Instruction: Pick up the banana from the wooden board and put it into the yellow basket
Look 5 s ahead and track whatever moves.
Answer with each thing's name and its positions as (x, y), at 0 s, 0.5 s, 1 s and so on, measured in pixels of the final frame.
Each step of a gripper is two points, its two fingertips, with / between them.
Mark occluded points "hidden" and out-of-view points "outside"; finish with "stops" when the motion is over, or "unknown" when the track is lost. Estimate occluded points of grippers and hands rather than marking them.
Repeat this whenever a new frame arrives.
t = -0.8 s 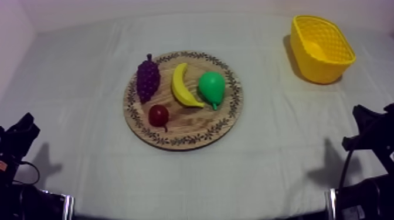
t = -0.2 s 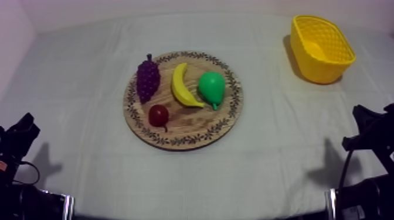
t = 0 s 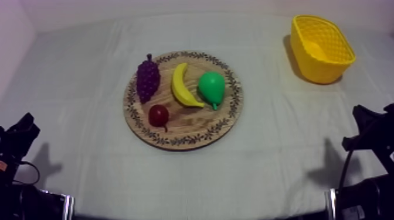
robot's right gripper: (356, 109)/(356, 109) (356, 109)/(356, 109) (353, 101)/(354, 101) (345, 50)/(345, 50) (305, 5)/(305, 5) outside (199, 7)/(200, 6) (190, 22)/(190, 22) (160, 40)/(205, 26) (160, 51)/(201, 40) (161, 74)/(196, 63)

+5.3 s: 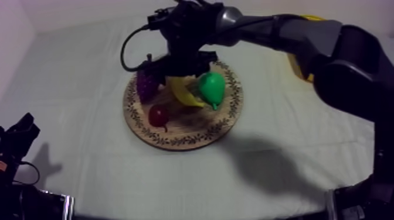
yellow banana: (182, 88) (183, 88) (189, 81) (241, 38) (292, 6) (329, 21) (318, 50) (315, 57) stops
robot's right gripper: (164, 84)/(195, 73) (171, 88)/(189, 81) (176, 79)/(189, 75) (204, 35)/(219, 31) outside (325, 11)/(336, 12) (307, 35)/(332, 35) (347, 21)/(352, 22) (379, 51)/(380, 51) (363, 105)/(363, 105) (358, 110)/(359, 110)

